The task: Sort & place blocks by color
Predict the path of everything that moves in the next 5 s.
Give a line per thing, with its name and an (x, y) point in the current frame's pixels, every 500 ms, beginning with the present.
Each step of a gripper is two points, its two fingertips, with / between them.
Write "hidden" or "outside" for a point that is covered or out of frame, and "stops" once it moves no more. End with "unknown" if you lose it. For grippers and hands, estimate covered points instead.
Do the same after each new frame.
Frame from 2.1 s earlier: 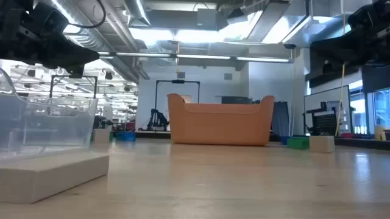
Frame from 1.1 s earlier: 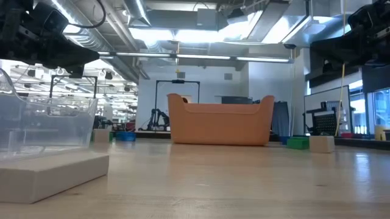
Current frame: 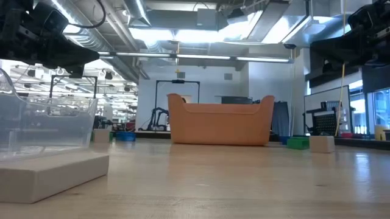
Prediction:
orange plastic bin: (220, 122) (220, 122) (220, 122) (220, 122) (220, 122) (220, 122) (220, 122) (220, 122) (220, 122) (218, 122) (206, 122)
robot's right gripper: (311, 46)/(310, 47) (311, 46)/(310, 47) (311, 46)/(310, 47) (311, 46)/(310, 47) outside outside (283, 19)/(284, 23) (279, 78)/(293, 83) (283, 115)/(299, 117) (268, 115)/(283, 120) (267, 115)/(282, 120)

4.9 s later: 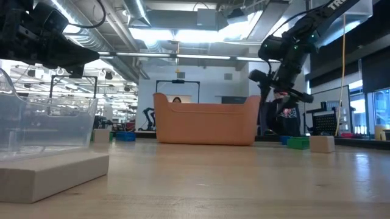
blue block: (289, 141) (289, 141) (289, 141) (290, 141) (296, 134) (285, 94) (254, 41) (247, 24) (244, 16) (241, 7) (224, 4)
robot's left gripper: (98, 56)/(98, 56) (98, 56)/(98, 56) (98, 56)/(98, 56) (97, 56)/(97, 56) (97, 56)/(97, 56) (98, 56)/(97, 56) (98, 55)/(98, 55) (101, 19)/(101, 19) (119, 14)/(119, 7) (163, 12)/outside (201, 13)/outside
robot's right gripper: (261, 112)/(275, 118) (278, 124)/(293, 126) (280, 135)/(295, 136) (281, 143)/(297, 143) (291, 141)/(301, 141) (280, 98)/(288, 100) (244, 16)/(244, 26) (245, 22)/(246, 32) (246, 19)/(245, 29) (240, 1)/(238, 12) outside/(217, 6)

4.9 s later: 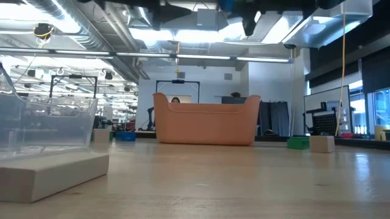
orange plastic bin: (206, 122) (206, 122) (206, 122) (206, 122) (206, 122) (206, 122) (206, 122) (203, 122) (200, 122) stops
blue block: (227, 3) (218, 7) (212, 7) (213, 7) (198, 9) (178, 12) (171, 13) hidden hidden hidden hidden
robot's left gripper: (193, 12)/outside (211, 11)/outside (211, 9)/outside (212, 4)/outside (200, 7)/outside (177, 10)/(178, 2) (172, 10)/(173, 1) (182, 32)/(185, 26) (189, 107)/(193, 106) (188, 118)/(193, 117) (189, 103)/(196, 101)
robot's right gripper: outside/(220, 5) outside/(215, 9) outside/(208, 9) outside/(208, 9) outside/(223, 20) (254, 9)/(255, 28) (251, 2)/(250, 24) stops

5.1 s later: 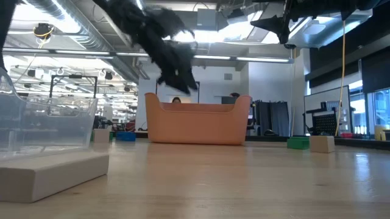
blue block: (126, 136) (126, 136) (126, 136) (126, 136) (126, 136) (126, 136) (127, 136) (135, 105) (146, 65) (156, 26) (175, 12)
robot's left gripper: (189, 90)/(195, 86) (150, 55)/(149, 51) (135, 99)/(126, 100) (128, 114)/(118, 115) (126, 125)/(114, 127) (132, 126)/(121, 129) (130, 136)/(118, 138) (126, 136)/(119, 137) (134, 85)/(134, 87) (162, 29)/(164, 25) (178, 18)/(180, 10)

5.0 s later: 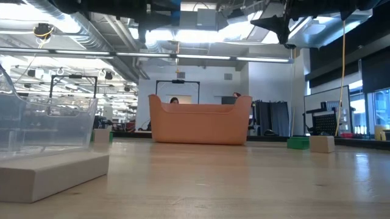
blue block: (175, 12) (201, 16) (218, 21) (222, 21) (222, 21) (239, 20) (254, 11) hidden hidden hidden hidden
robot's left gripper: (178, 18)/(180, 10) (205, 23)/(206, 14) (224, 28)/(226, 19) (224, 28)/(226, 19) (224, 27)/(226, 18) (190, 30)/(192, 14) (158, 11)/outside stops
robot's right gripper: outside/(250, 23) outside/(228, 19) (221, 8)/(221, 29) (221, 4)/(220, 25) (221, 8)/(220, 19) (239, 9)/(239, 18) outside/(252, 9) (238, 5)/(238, 15) (206, 75)/(210, 80) (208, 113)/(214, 115) (208, 115)/(214, 117)

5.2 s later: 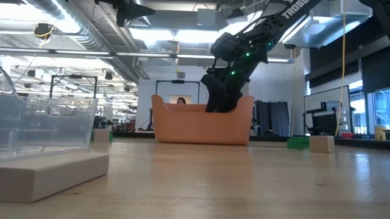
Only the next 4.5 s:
robot's left gripper: (155, 11)/outside (155, 13)/outside (157, 8)/outside (157, 8)/outside (157, 8)/outside outside outside outside outside outside
robot's right gripper: (207, 115)/(215, 118) (209, 82)/(217, 89) (237, 14)/(237, 33) outside/(244, 15) outside/(244, 15) outside/(244, 15) (244, 2)/(245, 22) (244, 3)/(245, 23) (247, 18)/(248, 36) (247, 20)/(249, 38)

